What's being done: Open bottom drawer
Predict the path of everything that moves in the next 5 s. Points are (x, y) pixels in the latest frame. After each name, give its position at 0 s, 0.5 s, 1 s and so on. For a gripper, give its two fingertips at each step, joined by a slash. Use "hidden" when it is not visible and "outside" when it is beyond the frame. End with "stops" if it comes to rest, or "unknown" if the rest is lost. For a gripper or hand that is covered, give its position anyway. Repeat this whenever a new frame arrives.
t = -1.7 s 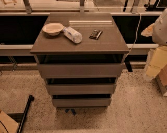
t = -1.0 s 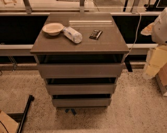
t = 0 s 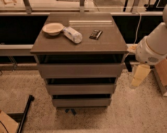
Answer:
robot gripper with yellow fingers: (127, 50)/(132, 88) (124, 50)/(129, 88) (122, 56)/(126, 90) (120, 61)/(123, 93) (119, 64)/(122, 95) (115, 70)/(117, 100) (112, 74)/(114, 102) (111, 76)/(113, 104) (108, 81)/(110, 108) (106, 84)/(107, 110) (104, 85)/(106, 111)

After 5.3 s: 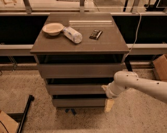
robot gripper with yellow fingers: (102, 87)/(106, 112) (102, 89)/(107, 113) (101, 89)/(106, 113) (101, 92)/(105, 116) (101, 93)/(104, 116) (101, 94)/(103, 115) (101, 95)/(102, 115) (101, 96)/(102, 115) (101, 96)/(102, 115) (102, 95)/(102, 113) (102, 96)/(100, 112)

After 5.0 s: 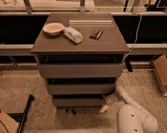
grey drawer: (81, 101) (81, 102) (81, 103) (81, 104) (81, 104) (81, 105) (81, 105) (81, 105) (81, 106) (81, 107) (82, 109)
robot gripper with yellow fingers: (102, 96)/(100, 112) (101, 98)/(100, 108) (100, 101)/(100, 106) (101, 103)/(101, 109) (102, 104)/(102, 108) (101, 104)/(102, 111) (101, 104)/(101, 113) (102, 103)/(103, 120) (104, 105)/(104, 124) (104, 107)/(103, 122) (103, 112)/(103, 123)

